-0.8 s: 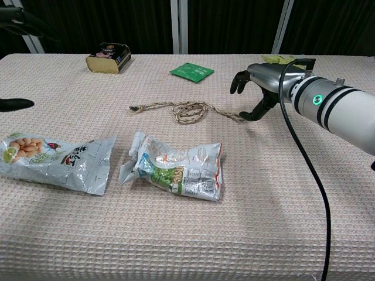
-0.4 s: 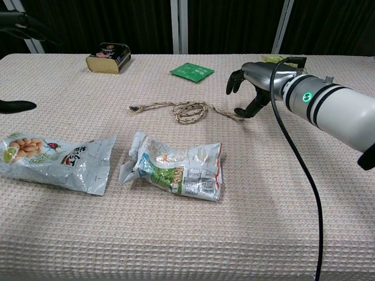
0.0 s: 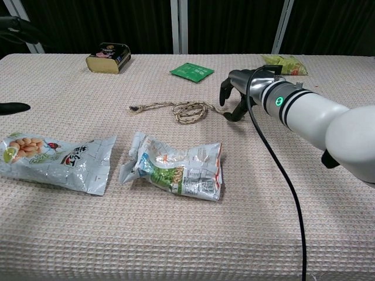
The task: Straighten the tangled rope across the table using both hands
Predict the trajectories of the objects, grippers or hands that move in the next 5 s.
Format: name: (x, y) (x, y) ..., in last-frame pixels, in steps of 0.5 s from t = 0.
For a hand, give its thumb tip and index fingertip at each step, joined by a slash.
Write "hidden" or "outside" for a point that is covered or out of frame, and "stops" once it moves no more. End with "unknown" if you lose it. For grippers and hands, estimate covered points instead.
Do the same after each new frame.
beige twisted rope: (188, 111) (188, 111) (189, 110) (190, 109) (202, 104) (214, 102) (216, 101) (216, 101) (218, 100) (208, 93) (199, 87)
left robot hand: (29, 107)/(52, 45) (25, 109)/(48, 48) (25, 109)/(48, 48) (29, 105)/(50, 46) (96, 88)/(112, 53) (148, 101)/(155, 85) (154, 106)/(157, 96) (150, 105)/(152, 99) (140, 93)/(141, 88) (79, 76)/(81, 71) (33, 80)/(36, 75)
right robot hand: (224, 115)/(221, 105) (220, 116)/(220, 108) (222, 113)/(223, 107) (228, 106)/(229, 101) (261, 83)/(263, 78) (294, 74)/(296, 69) (301, 74)/(303, 70) (302, 76)/(304, 71) (311, 72)/(313, 68) outside outside

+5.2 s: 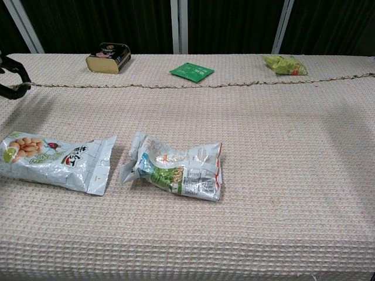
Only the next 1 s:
beige twisted rope: (198, 86) (196, 102) (195, 110)
left robot hand: (27, 87)/(29, 82) (29, 99)/(30, 94) (26, 99)/(27, 83)
right robot hand: outside (364, 105)/(366, 101) (370, 99)/(370, 77)

